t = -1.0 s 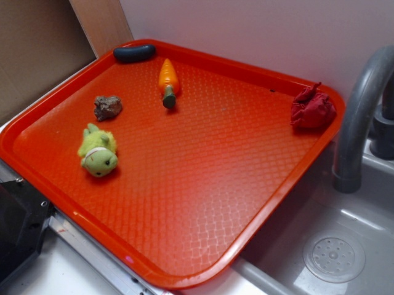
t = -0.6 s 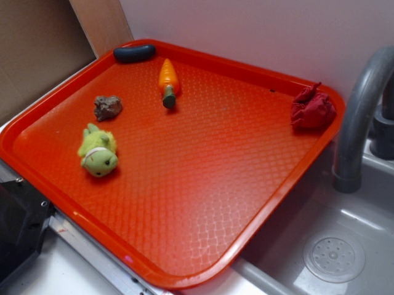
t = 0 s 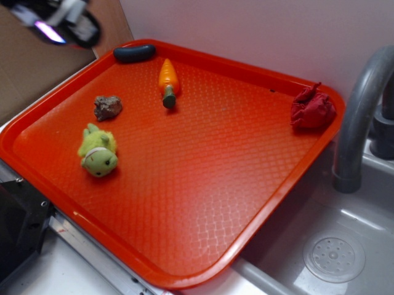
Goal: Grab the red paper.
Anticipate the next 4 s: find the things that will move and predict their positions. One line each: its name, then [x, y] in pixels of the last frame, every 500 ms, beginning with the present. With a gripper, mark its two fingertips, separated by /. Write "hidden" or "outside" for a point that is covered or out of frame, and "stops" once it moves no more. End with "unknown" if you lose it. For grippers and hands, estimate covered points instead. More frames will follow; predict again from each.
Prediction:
crumpled red paper: [312, 109] [312, 109] [312, 109] [312, 109] [312, 109] [310, 109] [292, 109] [209, 74] [147, 44]
black robot gripper: [59, 44]/[91, 45] [160, 64]/[193, 70] [222, 75]/[259, 88] [256, 94]/[295, 114] [285, 116]/[324, 140] [290, 112]/[329, 132] [275, 109]/[313, 132] [190, 71]/[233, 101] [126, 40]/[174, 67]

